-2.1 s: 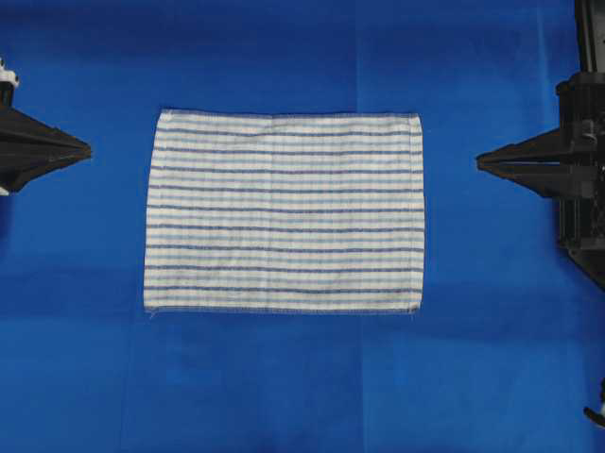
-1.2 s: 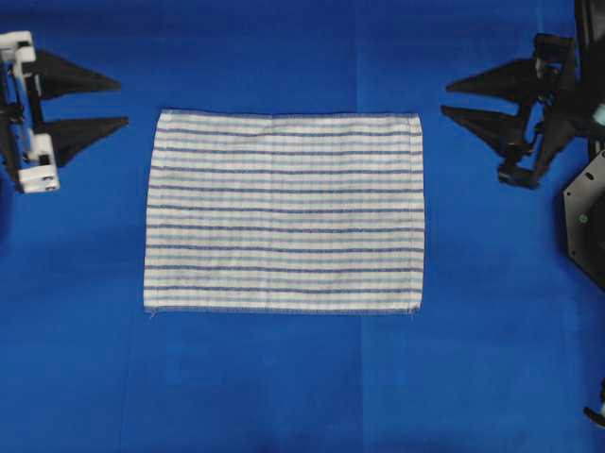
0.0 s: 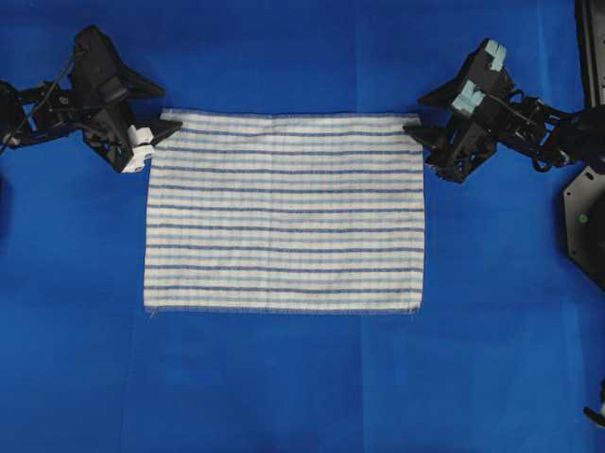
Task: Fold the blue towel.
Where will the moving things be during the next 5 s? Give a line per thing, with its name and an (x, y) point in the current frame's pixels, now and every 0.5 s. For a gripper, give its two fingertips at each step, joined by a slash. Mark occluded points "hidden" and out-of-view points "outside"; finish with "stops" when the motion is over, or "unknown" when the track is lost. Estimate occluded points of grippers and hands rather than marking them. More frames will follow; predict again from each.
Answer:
blue and white striped towel: (285, 212) (285, 206) (285, 199) (284, 197) (284, 214) (283, 236) (283, 246) stops
robot's left gripper: (161, 94)/(180, 128) (170, 111)/(172, 115) (165, 97)/(167, 101) (162, 106)/(164, 111) (161, 155)/(162, 160) (159, 222)/(159, 228) (156, 261)/(155, 267) (161, 249)/(157, 285) (154, 204)/(150, 261) (165, 177)/(169, 229) (164, 196)/(166, 210)
robot's right gripper: (407, 126)/(422, 105) (412, 120)/(412, 118) (414, 108)/(414, 107) (417, 111)/(418, 109) (419, 156)/(419, 154) (419, 208)/(419, 206) (413, 246)/(413, 244) (409, 267)/(414, 240) (407, 241)/(418, 192) (402, 218)/(420, 173) (404, 205)/(411, 187)

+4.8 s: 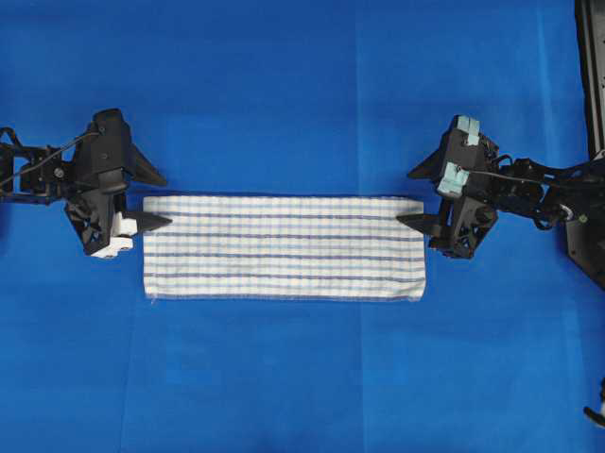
blue and white striped towel: (284, 248) (285, 244) (285, 233) (292, 216) (304, 185) (321, 158) (335, 148) (346, 148) (349, 151) (337, 157) (325, 163)
robot's left gripper: (164, 182)/(169, 223) (163, 203)/(163, 207) (163, 197)/(163, 201) (154, 212)/(153, 217) (243, 244)/(242, 250) (313, 262)/(313, 267) (358, 266)/(358, 271) (377, 267)/(377, 272) (380, 275)/(380, 280) (349, 276)/(349, 281) (315, 280)/(315, 285)
robot's right gripper: (399, 216)/(415, 176) (406, 199)/(406, 198) (405, 196)/(406, 196) (422, 198)/(422, 197) (392, 114)/(393, 113) (355, 39)/(355, 38) (321, 5)/(322, 5) outside (341, 5)/(341, 4) (341, 13)/(342, 13) (308, 18)/(308, 18)

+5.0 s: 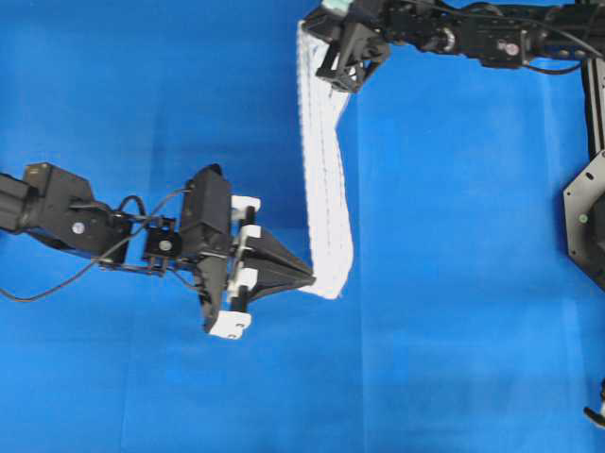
blue and white striped towel: (324, 163) (309, 166) (294, 168) (284, 170) (281, 172) (280, 173) (280, 173) (280, 173) (281, 170) (284, 163) (288, 154)
robot's left gripper: (312, 281)/(312, 285) (284, 285)/(284, 290) (273, 278)/(275, 320) (225, 263)/(229, 318) (200, 214)/(202, 272) (225, 70)/(242, 132) (238, 16)/(263, 71) (244, 21)/(270, 70) (252, 29)/(268, 59) (267, 47)/(268, 50) (272, 30)/(273, 34)
robot's right gripper: (306, 19)/(306, 19) (276, 26)/(276, 26) (270, 38)/(286, 9) (265, 53)/(291, 3) (311, 64)/(338, 11) (326, 66)/(354, 13) (318, 69)/(346, 19) (313, 75)/(342, 29) (315, 69)/(332, 42) (321, 55)/(321, 54) (325, 42)/(326, 41)

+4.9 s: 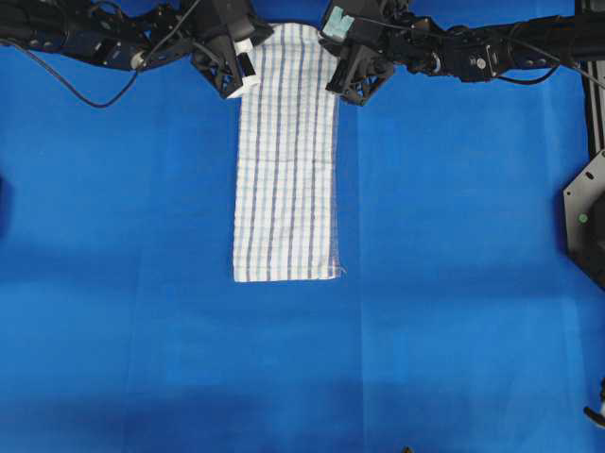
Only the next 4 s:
blue and white striped towel: (287, 154) (288, 154) (289, 170) (289, 193) (288, 211) (287, 213) (283, 220) stops
robot's left gripper: (272, 30)/(273, 34) (274, 21)/(276, 25) (270, 78)/(271, 83) (258, 181)/(258, 186) (249, 229)/(249, 234) (248, 233)/(248, 238) (248, 217)/(237, 284) (235, 209)/(223, 280) (155, 180)/(139, 258)
robot's right gripper: (326, 42)/(326, 41) (326, 26)/(326, 25) (332, 86)/(333, 85) (333, 166)/(333, 165) (330, 217)/(331, 216) (329, 227)/(331, 219) (327, 257)/(341, 202) (351, 247)/(358, 185) (435, 221)/(436, 148)

